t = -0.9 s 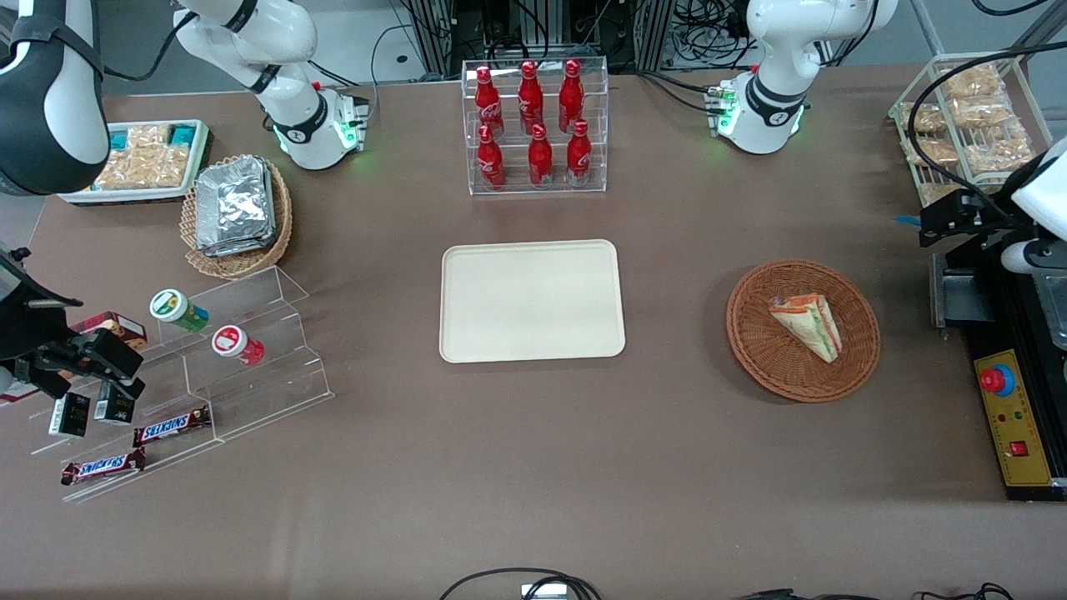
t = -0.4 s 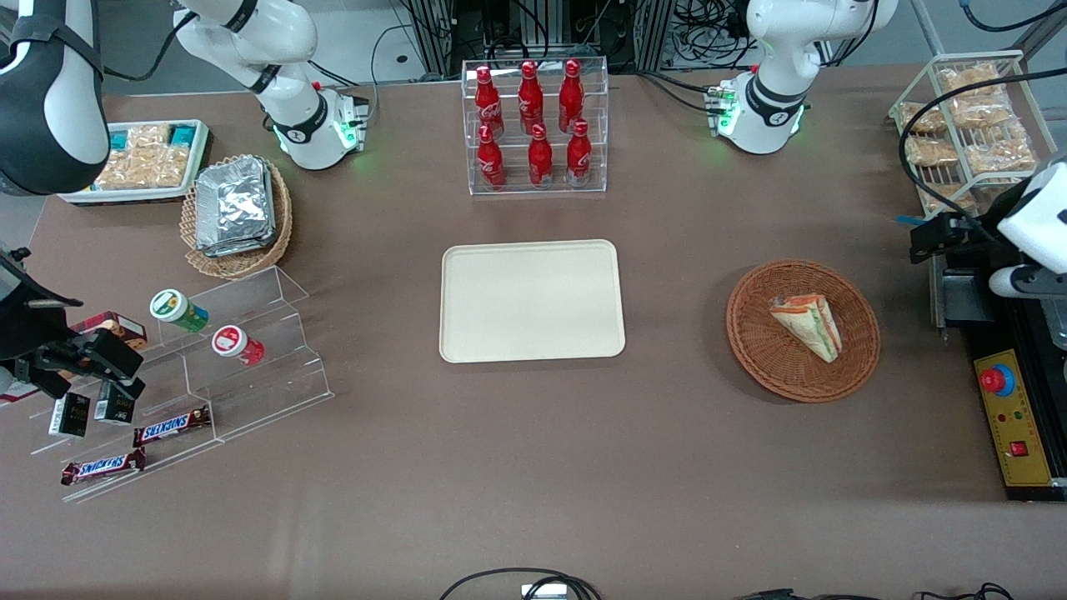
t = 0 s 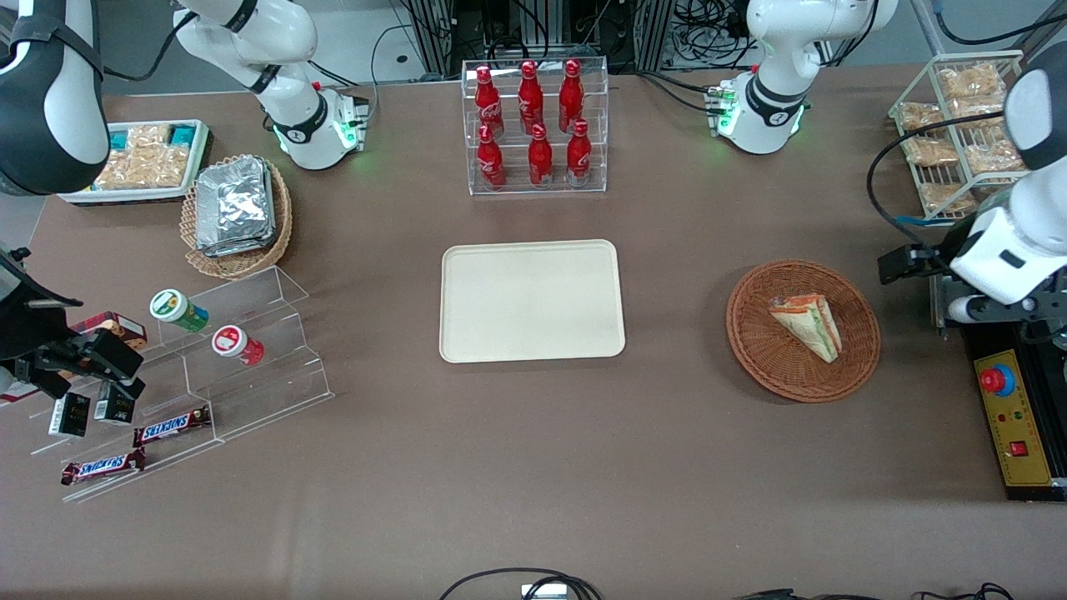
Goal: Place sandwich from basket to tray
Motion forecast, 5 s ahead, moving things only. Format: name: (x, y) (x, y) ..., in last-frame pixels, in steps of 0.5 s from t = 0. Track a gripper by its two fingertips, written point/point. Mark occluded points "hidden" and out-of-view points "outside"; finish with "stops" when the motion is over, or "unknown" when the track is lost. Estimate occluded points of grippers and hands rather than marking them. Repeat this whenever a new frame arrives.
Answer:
wrapped triangular sandwich: (809, 323) (809, 323) (809, 323) (809, 323) (809, 323) (817, 325) (809, 319) (751, 311) (682, 307) (623, 305) (595, 298)
gripper: (884, 279)/(949, 274) (837, 295)/(888, 280) (819, 313)/(860, 291) (802, 325)/(838, 303) (799, 325)/(831, 302) (805, 327)/(819, 315) (822, 309)/(831, 304) (739, 294)/(751, 292) (674, 279)/(685, 279) (618, 286)/(628, 287) (573, 283)/(582, 284)

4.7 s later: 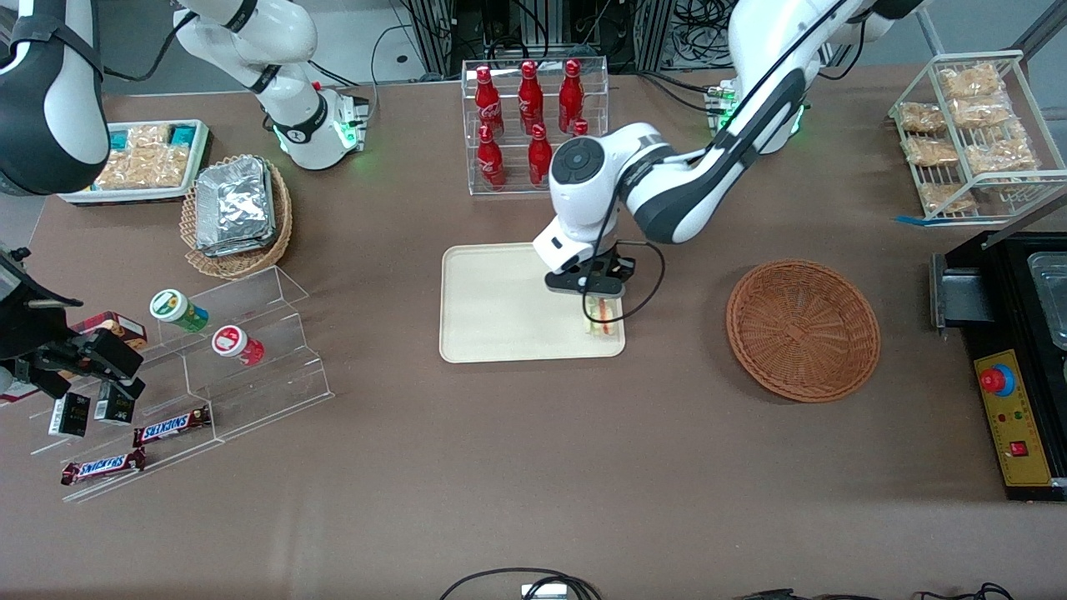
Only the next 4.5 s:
wrapped triangular sandwich: (602, 305) (592, 295) (581, 285) stops
gripper: (596, 286)/(606, 287) (569, 278)/(578, 279) (574, 272)/(582, 273) (564, 274)/(593, 273) (575, 310)/(621, 299) (658, 360)/(707, 334) (708, 365)/(759, 337) (772, 343)/(830, 320) (858, 275)/(926, 264) (904, 231)/(979, 234)

